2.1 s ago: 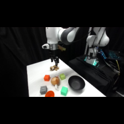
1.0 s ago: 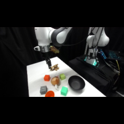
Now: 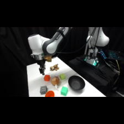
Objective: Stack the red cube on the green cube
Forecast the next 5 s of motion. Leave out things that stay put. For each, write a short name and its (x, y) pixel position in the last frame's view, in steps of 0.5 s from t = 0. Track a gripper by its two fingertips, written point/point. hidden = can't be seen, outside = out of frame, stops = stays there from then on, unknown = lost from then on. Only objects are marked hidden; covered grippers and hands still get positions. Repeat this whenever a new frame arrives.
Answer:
red cube: (47, 78) (47, 78) (47, 78) (47, 78) (47, 78) (47, 78) (48, 76) (49, 74) (51, 72) (55, 73) (58, 75)
black robot gripper: (43, 75)/(45, 69) (43, 77)/(46, 72) (45, 79)/(47, 73) (45, 80)/(47, 74) (45, 81)/(47, 75) (46, 80)/(47, 76) (46, 79)/(47, 75) (47, 77)/(48, 73) (50, 75)/(50, 71) (55, 76)/(54, 72) (59, 78)/(56, 74)

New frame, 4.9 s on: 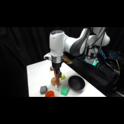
red cube: (58, 75) (60, 78) (59, 80) (59, 82) (60, 85) (61, 87) (62, 88) stops
black robot gripper: (58, 78)/(56, 73) (61, 80)/(58, 76) (61, 83)/(58, 78) (61, 85)/(58, 81) (62, 88)/(59, 84) (63, 90)/(59, 86) (64, 92)/(60, 87) (65, 92)/(61, 88) (65, 92)/(61, 87) (66, 93)/(60, 87) (66, 94)/(59, 86)

